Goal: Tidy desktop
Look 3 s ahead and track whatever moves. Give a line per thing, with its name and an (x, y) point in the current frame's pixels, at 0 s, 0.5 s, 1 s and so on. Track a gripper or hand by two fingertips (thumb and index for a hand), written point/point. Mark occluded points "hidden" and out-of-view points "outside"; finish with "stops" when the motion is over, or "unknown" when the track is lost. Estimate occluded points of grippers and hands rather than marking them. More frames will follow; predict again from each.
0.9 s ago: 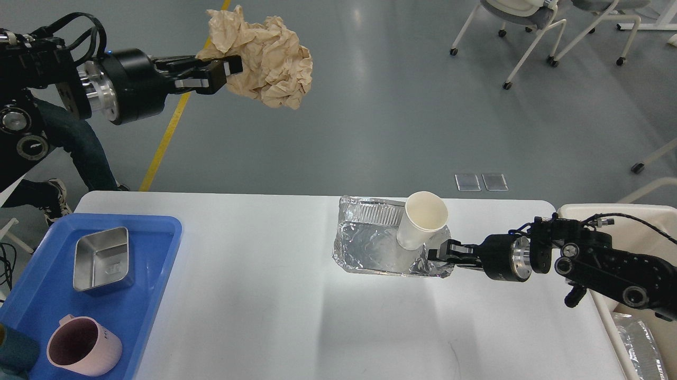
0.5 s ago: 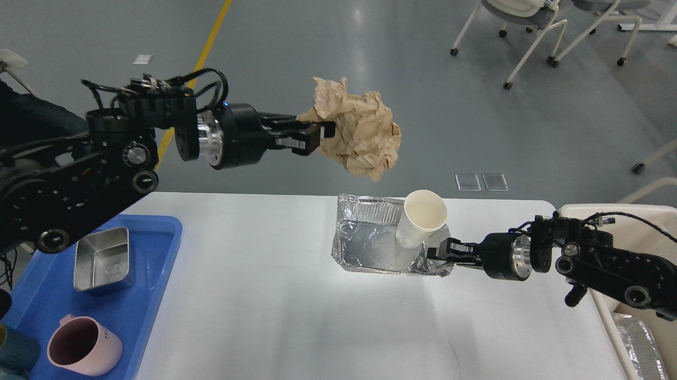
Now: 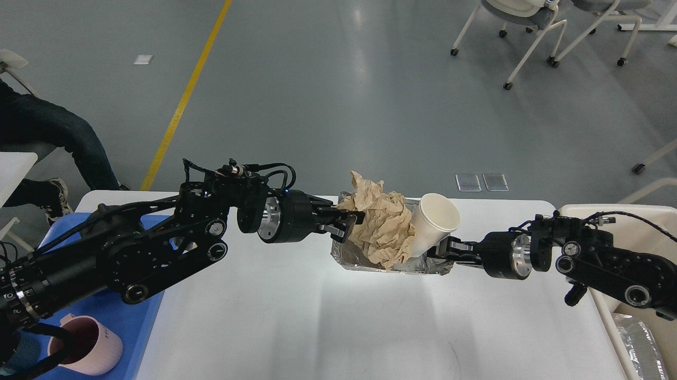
crumpled brown paper: (379, 222) (381, 226) (432, 204) (551, 195) (656, 230) (658, 295) (651, 355)
aluminum foil tray: (390, 235) (397, 233) (446, 217) (554, 215) (653, 253) (650, 292) (640, 322)
white paper cup: (432, 224) (443, 220) (495, 216) (605, 233) (610, 290) hidden hidden
human hand: outside outside outside (50, 68)/(50, 78) (37, 66)/(34, 75) stops
robot's left gripper: (369, 216)/(357, 209) (361, 211)/(327, 194) (258, 73)/(253, 110) (189, 120)/(223, 153) (210, 149)/(241, 180) (207, 162)/(238, 193) (194, 167)/(225, 197)
robot's right gripper: (424, 250)/(424, 250) (430, 246)/(430, 246) (470, 239)/(470, 239) (584, 251)/(584, 251) outside outside (604, 185)/(593, 222)

